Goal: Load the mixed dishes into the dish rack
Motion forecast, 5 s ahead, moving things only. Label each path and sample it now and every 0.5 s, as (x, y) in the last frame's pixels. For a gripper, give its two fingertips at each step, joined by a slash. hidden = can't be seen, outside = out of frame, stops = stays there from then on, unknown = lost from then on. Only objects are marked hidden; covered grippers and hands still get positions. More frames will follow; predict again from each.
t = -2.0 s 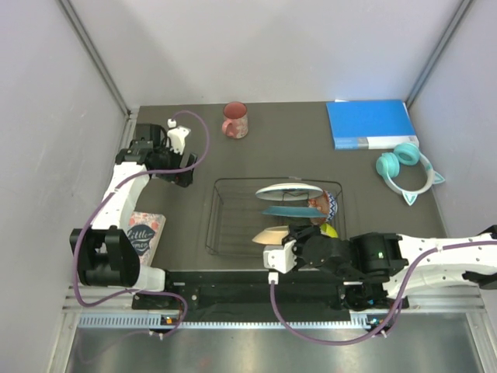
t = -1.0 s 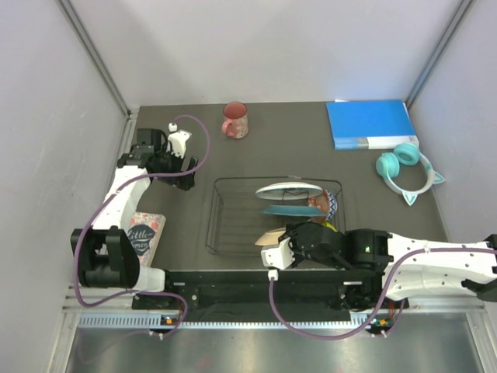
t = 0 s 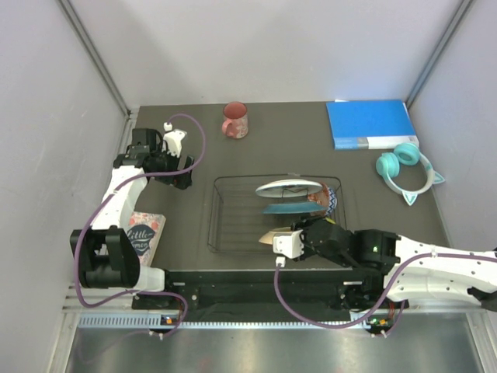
pink patterned mug: (235, 120) (235, 120) (235, 120) (235, 120) (235, 120) (236, 119) (236, 119) (235, 120) (234, 121) (224, 113) (211, 100)
robot's left gripper: (169, 175)/(191, 183) (169, 175)/(191, 183) (166, 158)/(189, 167) (179, 140)/(201, 144) (218, 106)/(237, 114) (214, 117)/(233, 122) (212, 101)/(230, 101) (218, 110)/(236, 111) (221, 114)/(225, 115) (223, 119)/(225, 119) (205, 99)/(205, 97)
robot's right gripper: (302, 232)/(301, 218) (311, 233)/(314, 201) (311, 226)/(319, 192) (288, 194)/(311, 164) (287, 133)/(316, 128) (279, 134)/(306, 130) (277, 144)/(303, 139) (285, 153)/(310, 149) (287, 153)/(313, 150) (286, 151)/(311, 149) (268, 127)/(277, 123)

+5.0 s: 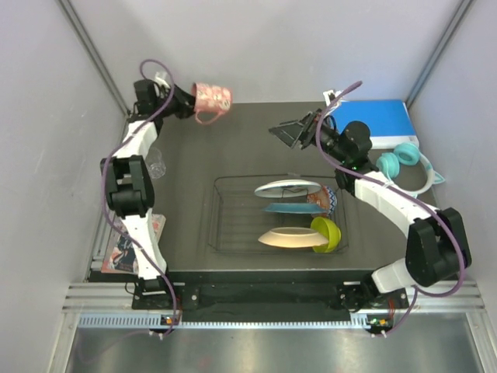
pink patterned mug: (211, 100) (214, 97) (218, 94) (218, 98) (215, 99) (212, 100) (215, 106) (216, 102) (213, 143) (213, 171) (214, 182)
robot's left gripper: (207, 104)/(207, 102) (210, 78)/(210, 76) (218, 97)/(218, 94) (219, 103)/(218, 101) (218, 105)/(218, 103) (212, 104)/(212, 102) (203, 128)/(208, 117) (161, 138)/(171, 128) (137, 142)/(148, 134) (138, 144)/(148, 136) (136, 145)/(149, 138)
robot's right gripper: (269, 128)/(279, 125) (229, 143)/(228, 136) (209, 141)/(215, 130) (199, 134)/(204, 129) (204, 126)/(206, 122) (203, 120)/(203, 120) (206, 128)/(207, 127) (220, 125)/(223, 124) (219, 173)/(222, 171) (225, 201)/(228, 198) (220, 207)/(223, 205)

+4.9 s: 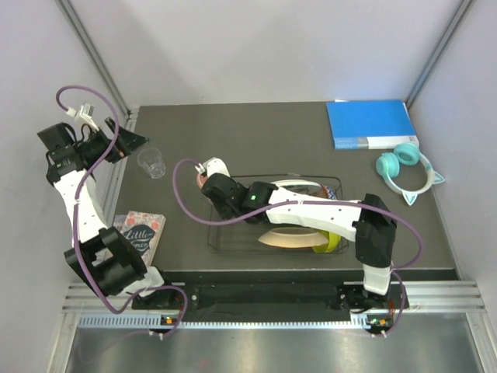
pink patterned mug: (211, 182) (221, 184) (226, 190) (226, 197) (225, 195) (227, 196) (232, 199) (233, 200) stops
clear drinking glass: (152, 163) (152, 163) (152, 163) (152, 163) (152, 163) (152, 163) (152, 163) (152, 163) (152, 163) (152, 159) (168, 148)
robot's left gripper: (137, 145)/(149, 138) (137, 147)/(150, 141) (138, 149)/(151, 143) (138, 151)/(151, 144) (139, 153)/(152, 147) (139, 153)/(152, 147) (135, 159)/(150, 152) (136, 163)/(155, 155) (124, 165)/(145, 156) (141, 164)/(149, 161) (161, 157)/(163, 156)
robot's right gripper: (221, 207)/(224, 205) (225, 207)/(228, 205) (238, 217)/(242, 215) (237, 227)/(240, 226) (235, 221)/(238, 219) (229, 225)/(246, 214) (219, 212)/(239, 198) (242, 190)/(261, 179) (253, 185)/(269, 177) (257, 181)/(273, 174) (258, 178)/(281, 170)

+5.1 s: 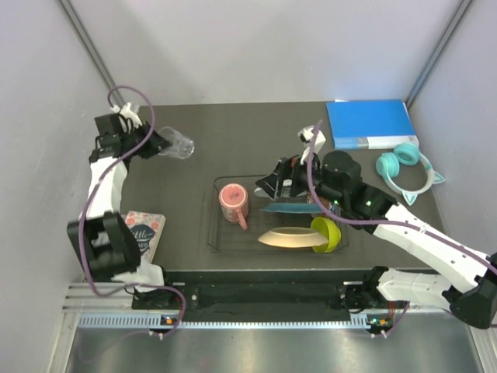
clear drinking glass: (175, 144) (206, 137) (219, 146) (225, 150) (227, 155) (229, 158) (231, 167) (239, 223) (236, 227) (232, 229) (230, 229)
robot's left gripper: (170, 145)/(172, 144) (213, 135)/(213, 134) (226, 144)/(225, 143) (228, 146)/(229, 146) (231, 154)/(231, 154) (224, 158)/(231, 157) (171, 133)/(180, 132) (172, 165)/(186, 164) (172, 173)/(188, 173) (170, 175)/(186, 175) (168, 175)/(186, 175)
robot's right gripper: (257, 180)/(278, 171) (256, 174)/(250, 172) (247, 162)/(236, 168) (237, 159)/(227, 165) (229, 158)/(223, 161) (230, 158)/(224, 160) (232, 174)/(241, 164) (237, 234)/(251, 217) (232, 235)/(245, 218) (226, 238)/(238, 222) (224, 238)/(235, 222)

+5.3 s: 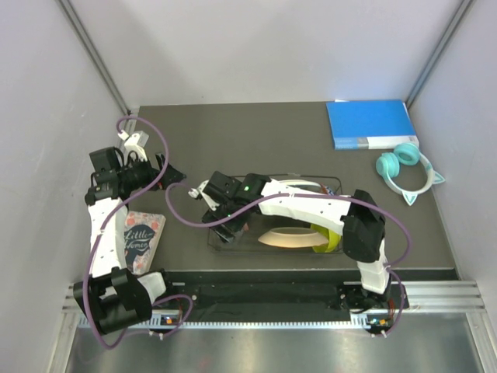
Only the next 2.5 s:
clear drinking glass: (231, 229) (241, 235) stops
robot's left gripper: (168, 175)/(185, 175) (167, 173)/(185, 174) (167, 172)/(185, 173) (167, 172)/(185, 173) (164, 174)/(183, 177) (162, 185)/(183, 190)
robot's right gripper: (227, 239)/(238, 223) (239, 244)/(250, 227) (235, 246)/(248, 224) (228, 242)/(243, 217) (245, 210)/(268, 185) (296, 213)/(325, 198)

